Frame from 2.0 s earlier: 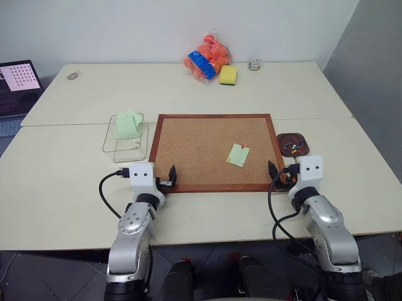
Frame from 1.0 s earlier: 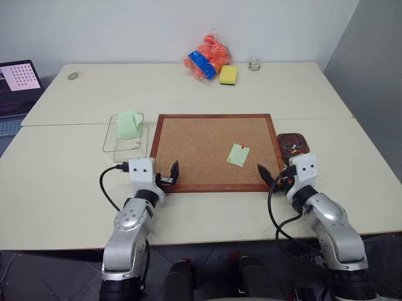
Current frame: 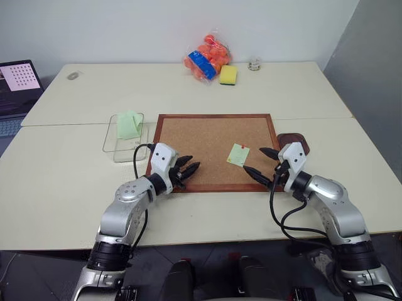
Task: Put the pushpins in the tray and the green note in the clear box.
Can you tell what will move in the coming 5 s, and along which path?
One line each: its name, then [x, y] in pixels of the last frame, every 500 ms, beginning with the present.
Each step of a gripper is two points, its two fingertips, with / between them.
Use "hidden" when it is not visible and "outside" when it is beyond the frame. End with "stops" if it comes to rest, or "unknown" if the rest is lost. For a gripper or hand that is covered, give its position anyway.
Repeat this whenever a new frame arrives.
left gripper: [193, 156]/[200, 162] [195, 158]/[196, 160] [199, 159]/[200, 161] stops
right gripper: [243, 166]/[259, 149] [239, 159]/[256, 143] [234, 150]/[252, 138] [232, 150]/[247, 141] [233, 148]/[242, 142] [240, 145]/[241, 143] [241, 144]/[242, 142] [239, 135]/[241, 134] [291, 122]/[293, 120] [290, 126]/[292, 125] [288, 131]/[292, 129]

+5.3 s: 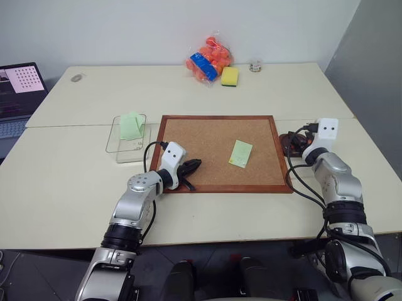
white pushpin: [244, 165] [244, 165] [244, 165] [244, 165] [244, 165] hidden hidden hidden hidden [285, 138] [285, 138]
right gripper: [288, 134]/[291, 132] [262, 156]/[272, 145] [234, 174]/[247, 156] [234, 172]/[247, 159] [232, 170]/[242, 159] [236, 166]/[240, 161] [238, 155]/[239, 153] [253, 138]/[255, 136] [286, 134]/[288, 132] [287, 136]/[301, 131] [252, 159]/[268, 145]

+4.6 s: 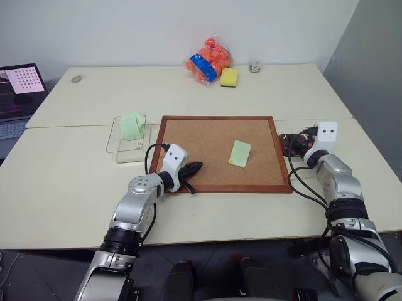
green paper note: [240, 154] [240, 154] [240, 154] [239, 155] [238, 154] [239, 153] [245, 135] [252, 155] [248, 164] [236, 169] [233, 168]
yellow pushpin: [231, 161] [231, 161] [231, 161] [229, 161] [229, 161] hidden hidden hidden [238, 176] hidden hidden
left gripper: [202, 162]/[202, 164] [202, 163]/[203, 165] [202, 164]/[203, 166] [201, 164]/[202, 166] [200, 164]/[201, 166] [201, 164]/[202, 166] [203, 163]/[204, 165] [218, 159]/[225, 164] [223, 154]/[238, 163] [232, 158]/[245, 166] [233, 164]/[236, 167]
right gripper: [285, 137]/[303, 131] [244, 164]/[259, 149] [224, 169]/[237, 155] [219, 167]/[231, 154] [220, 163]/[226, 156] [224, 159]/[226, 156] [227, 142]/[228, 141] [236, 165]/[238, 163] [234, 177]/[236, 175] [225, 184]/[225, 181] [224, 183]/[224, 181]

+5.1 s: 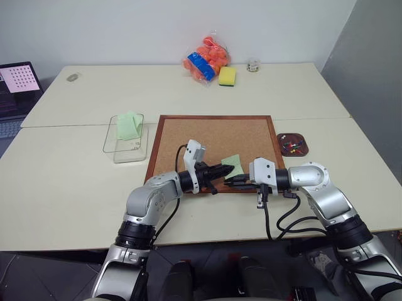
green paper note: [232, 167] [230, 169] [231, 169] [239, 154] [248, 152] [248, 153] [246, 152] [244, 151] [210, 145] [161, 144] [133, 144]
left gripper: [233, 166]/[234, 167] [231, 167]/[232, 169] [229, 165]/[230, 166] [236, 150]/[237, 152] [246, 147]/[247, 149] [246, 148]/[247, 150] [244, 147]/[245, 149] [242, 146]/[243, 148] [203, 137]/[205, 138] [148, 128]/[150, 128] [104, 125]/[122, 120]
right gripper: [224, 183]/[224, 181] [224, 178]/[224, 176] [235, 154]/[236, 152] [286, 125]/[288, 124] [284, 132]/[286, 130] [282, 133]/[290, 131] [279, 130]/[296, 128] [277, 125]/[299, 124] [256, 132]/[275, 119] [234, 142]/[250, 122] [222, 147]/[236, 124]

